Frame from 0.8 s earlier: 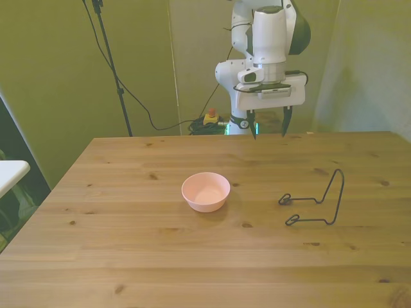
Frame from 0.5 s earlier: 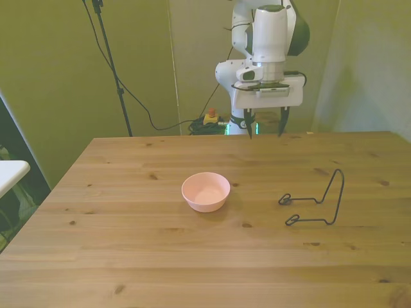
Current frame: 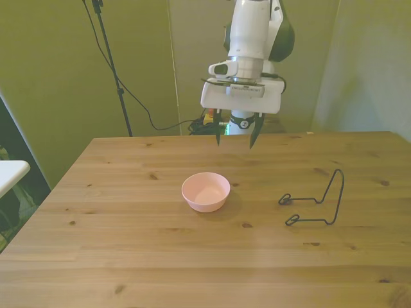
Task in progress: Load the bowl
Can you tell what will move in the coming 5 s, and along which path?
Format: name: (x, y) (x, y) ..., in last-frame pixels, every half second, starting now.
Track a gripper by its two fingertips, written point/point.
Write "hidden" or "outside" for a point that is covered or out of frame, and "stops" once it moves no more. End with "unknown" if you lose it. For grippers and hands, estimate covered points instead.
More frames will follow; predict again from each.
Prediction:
pink bowl: (205, 192) (205, 192) (205, 192) (205, 192) (212, 188) (231, 172) (266, 161) (297, 172) (312, 179) (314, 186) (314, 189)
gripper: (220, 142)/(249, 145) (204, 178)/(234, 182) (211, 193)/(240, 197) (217, 195)/(236, 198) (226, 196)/(232, 197) (255, 164)/(255, 164) (287, 154)/(287, 154) (325, 157)/(325, 157) (327, 159)/(327, 159) (330, 172)/(330, 172) (332, 172)/(332, 172)

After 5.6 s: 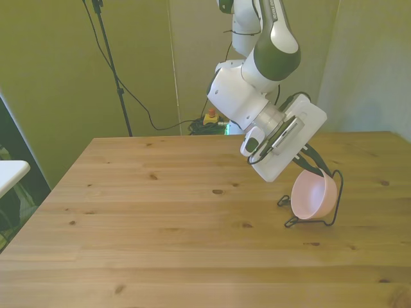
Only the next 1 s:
gripper: (327, 175)/(327, 175) (326, 176)/(327, 175) (318, 168)/(329, 157)

